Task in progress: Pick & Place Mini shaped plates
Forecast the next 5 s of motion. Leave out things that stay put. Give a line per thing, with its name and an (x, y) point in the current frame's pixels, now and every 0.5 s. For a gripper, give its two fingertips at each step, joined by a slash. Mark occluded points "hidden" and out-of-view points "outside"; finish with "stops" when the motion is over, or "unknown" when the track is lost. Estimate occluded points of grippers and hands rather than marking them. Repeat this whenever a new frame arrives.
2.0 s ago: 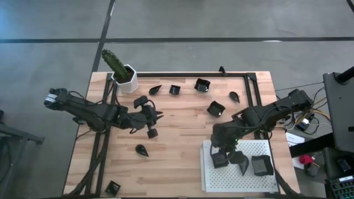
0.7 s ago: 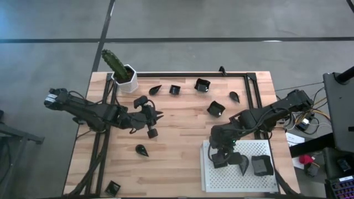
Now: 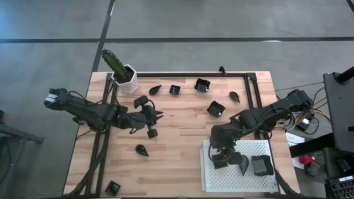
robot's right gripper: (220, 156)/(218, 153) (218, 156)/(215, 153) (209, 137)/(209, 137) (205, 118)/(205, 118) (211, 111)/(211, 111) (220, 109)/(220, 109) (226, 106)/(226, 106) (226, 101)/(226, 101) (232, 99)/(234, 98) (230, 103)/(234, 101) (233, 102)/(236, 101)

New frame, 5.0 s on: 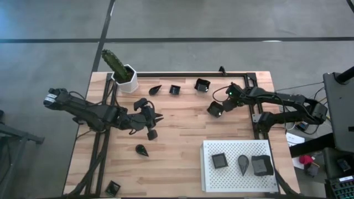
black teardrop plate: hidden hidden hidden hidden (232, 96) (231, 93) (230, 92) hidden (236, 123) hidden hidden
robot's right gripper: (233, 102)/(236, 101) (232, 101)/(235, 99) (234, 103)/(237, 101) (236, 101)/(236, 101) (237, 102)/(237, 102) (237, 101)/(237, 101) (235, 98)/(235, 98) (238, 112)/(238, 112) (240, 134)/(240, 134) (247, 152)/(247, 152) (249, 164)/(249, 164)

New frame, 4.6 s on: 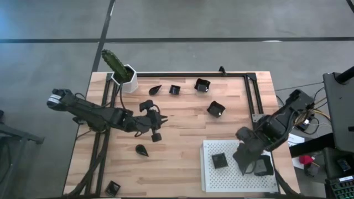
robot's left gripper: (167, 117)/(168, 119) (167, 116)/(168, 118) (167, 116)/(168, 118) (167, 116)/(168, 118) (167, 116)/(168, 118) (167, 116)/(168, 118) (167, 116)/(168, 118) (167, 116)/(168, 118) (160, 126)/(160, 129) (147, 143)/(147, 145) (143, 145)/(142, 147)
robot's right gripper: (248, 155)/(248, 155) (248, 166)/(248, 166) (248, 172)/(248, 172) (248, 171)/(249, 171) (249, 169)/(249, 169) (245, 165)/(245, 165) (245, 165)/(245, 165) (243, 163)/(245, 161) (234, 147)/(234, 147) (233, 144)/(233, 144) (228, 137)/(228, 137)

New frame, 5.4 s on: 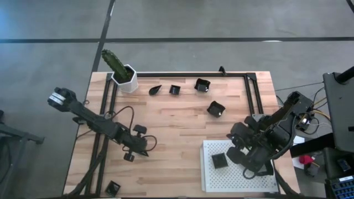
black teardrop plate: (142, 150) (141, 151) (142, 152) (143, 153) (157, 142) (175, 127) (188, 119) (192, 119) stops
robot's left gripper: (144, 147)/(143, 148) (144, 147)/(143, 149) (144, 148)/(143, 150) (145, 150)/(145, 150) (158, 138)/(158, 138) (176, 124)/(176, 124) (188, 116)/(188, 116) (192, 116)/(192, 116) (193, 116)/(192, 117) (193, 111)/(192, 113) (187, 119)/(187, 121)
robot's right gripper: (227, 136)/(227, 136) (227, 136)/(227, 136) (227, 136)/(227, 136) (227, 135)/(227, 135) (225, 132)/(225, 132) (225, 131)/(225, 131) (226, 130)/(226, 130) (228, 127)/(228, 127) (228, 128)/(228, 127) (228, 127)/(228, 127) (228, 116)/(228, 116)

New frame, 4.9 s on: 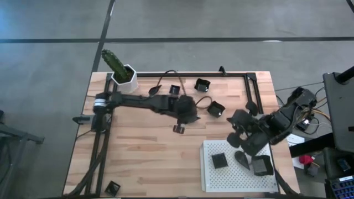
black teardrop plate: (192, 118) (192, 118) (192, 118) (192, 118) (192, 118) (192, 118) (193, 118) (192, 117) (191, 116) (195, 116) (211, 128)
robot's left gripper: (190, 116)/(189, 118) (172, 126)/(172, 128) (160, 132)/(160, 134) (157, 131)/(158, 133) stops
robot's right gripper: (227, 119)/(227, 119) (217, 116)/(217, 116) (202, 116)/(202, 115) (195, 114)/(196, 114) (192, 112)/(192, 111) (192, 116)/(194, 113) (193, 117)/(194, 114) (194, 118)/(195, 116) (195, 118)/(195, 118) (198, 116)/(198, 116) (219, 133)/(219, 133)

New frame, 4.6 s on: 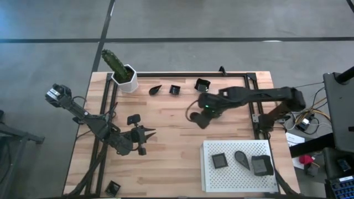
black teardrop plate: (197, 117) (215, 131) (233, 145) (238, 150) (238, 153) (238, 155) (238, 156) (240, 158) stops
robot's left gripper: (155, 130)/(156, 132) (155, 130)/(156, 132) (157, 129)/(158, 131) (158, 129)/(158, 132) (158, 129)/(158, 132) (158, 129)/(158, 132) (158, 129)/(158, 132) (158, 129)/(159, 132) (158, 125)/(159, 127) (158, 122)/(159, 124) (158, 122)/(159, 124)
robot's right gripper: (202, 118)/(202, 118) (222, 137)/(222, 137) (239, 152)/(239, 152) (250, 157)/(250, 157) (248, 159)/(248, 159) (246, 161)/(247, 161) (243, 161)/(247, 160) (235, 147)/(237, 145) (232, 117)/(233, 116) (222, 107)/(223, 106) (224, 112)/(225, 111)

